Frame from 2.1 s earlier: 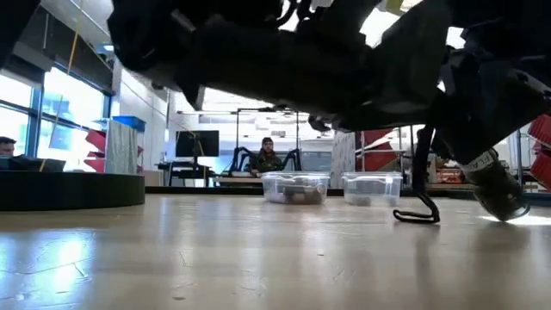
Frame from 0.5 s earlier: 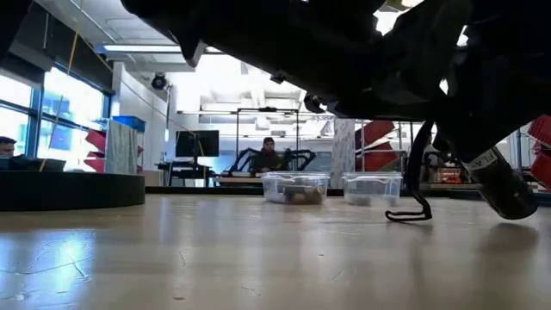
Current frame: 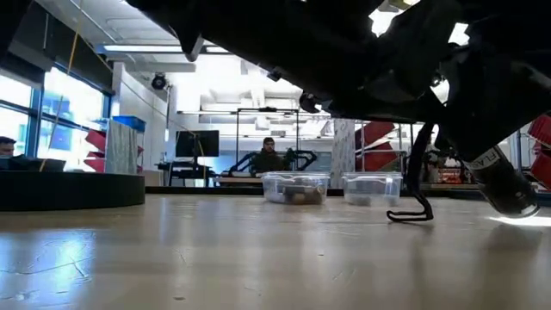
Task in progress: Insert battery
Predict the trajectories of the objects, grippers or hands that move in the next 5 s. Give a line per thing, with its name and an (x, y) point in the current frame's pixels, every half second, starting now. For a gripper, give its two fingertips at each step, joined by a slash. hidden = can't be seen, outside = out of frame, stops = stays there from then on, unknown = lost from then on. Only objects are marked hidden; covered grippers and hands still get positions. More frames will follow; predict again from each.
black flashlight with strap: (483, 159) (492, 165) (490, 163) (483, 164) (466, 170) (476, 184) (493, 198) (509, 199) (514, 200) (510, 199) (505, 199)
left gripper: (444, 116)/(441, 113) (453, 120)/(449, 116) (447, 118)/(444, 114) (398, 126)/(396, 122) (286, 147)/(287, 142) (190, 122)/(194, 116) (117, 93)/(123, 87) outside outside outside outside
right gripper: (468, 161)/(449, 154) (477, 165)/(458, 158) (472, 162)/(454, 155) (462, 164)/(447, 157) (452, 177)/(441, 167) (477, 192)/(469, 185) (506, 197)/(497, 193) (510, 163)/(494, 160) outside outside outside

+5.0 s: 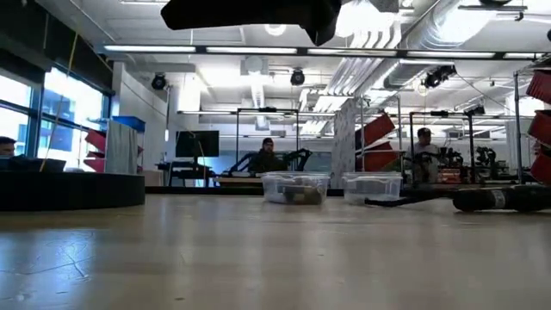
black remote control: hidden hidden hidden hidden hidden hidden hidden hidden hidden (287, 108) (298, 170)
black battery cover: hidden hidden hidden hidden hidden hidden hidden hidden hidden (313, 134) (327, 180)
left gripper: outside outside outside outside outside outside outside outside outside (172, 31)/(180, 22) (185, 104)/(191, 98)
right gripper: outside outside outside outside outside outside outside outside outside (254, 102)/(246, 92) (252, 169)/(245, 160)

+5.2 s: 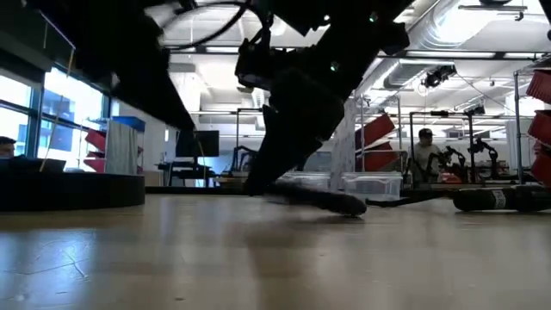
black remote control: (303, 195) (295, 203) (296, 206) stops
black battery cover: (332, 199) (330, 200) (331, 201) (331, 201) (331, 201) (332, 202) (342, 202) (347, 200) (351, 196) (381, 205) (382, 205)
left gripper: (189, 133)/(195, 128) (228, 179)/(241, 172) (268, 204)/(281, 198) (266, 170)/(272, 166) (273, 204)/(282, 198) (269, 215)/(283, 207) (270, 215)/(283, 208) (277, 216)/(287, 209) (286, 216)/(293, 209) (279, 215)/(288, 209) (276, 215)/(286, 209)
right gripper: (251, 195)/(244, 188) (280, 191)/(273, 184) (314, 170)/(303, 164) (306, 174)/(301, 168) (305, 188)/(299, 180) (306, 199)/(299, 192) (320, 201)/(314, 194) (356, 203)/(348, 195) (397, 207)/(387, 197) (339, 132)/(334, 126) (361, 147)/(357, 143)

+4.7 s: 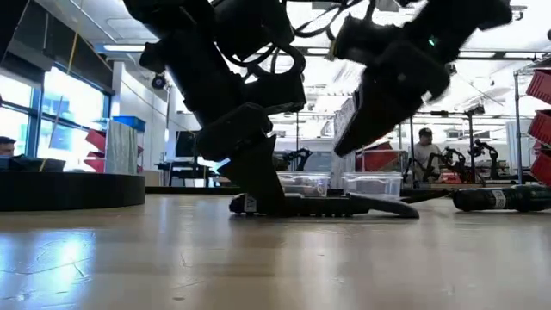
small cylindrical battery: hidden hidden hidden hidden hidden hidden (370, 191) (357, 179) (336, 159) (328, 171) (326, 187)
right gripper: (340, 157)/(334, 151) (375, 141)/(373, 138) (382, 172)/(373, 170) (381, 185)/(367, 183) (385, 197)/(366, 195) (381, 196)/(366, 195) (376, 193)/(367, 192) (358, 176)/(351, 173) (331, 150)/(325, 144) (319, 160)/(313, 153) (315, 177)/(309, 170)

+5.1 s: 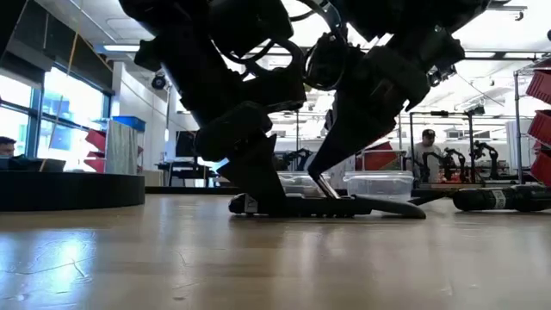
black battery cover: (389, 206) (389, 206) (390, 206) (391, 206) (392, 206) (394, 206) (395, 206) (397, 207) (398, 207) (404, 209) (413, 211)
right gripper: (314, 177)/(308, 171) (313, 177)/(307, 170) (328, 195)/(321, 190) (307, 189)/(300, 183) (302, 187)/(294, 180) (303, 187)/(295, 181) (301, 186)/(294, 180) (304, 187)/(297, 181) (313, 190)/(307, 184) (310, 186)/(304, 180) (297, 181)/(290, 175)

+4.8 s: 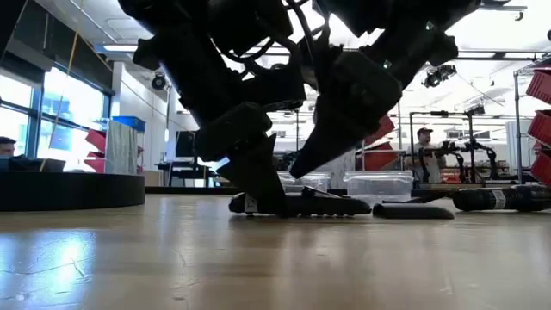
clear plastic container: (378, 189) (378, 189) (378, 189) (378, 189) (378, 189) (378, 189) (378, 189) (378, 189) (378, 189) (393, 187) (421, 190)
right gripper: (297, 178)/(290, 172) (297, 186)/(290, 180) (303, 162)/(297, 156) (304, 169)/(298, 163) (298, 180)/(292, 174) (298, 191)/(292, 185) (304, 179)/(298, 172) (316, 167)/(311, 161) (369, 168)/(364, 164) (403, 186)/(397, 183) (405, 179)/(396, 177)

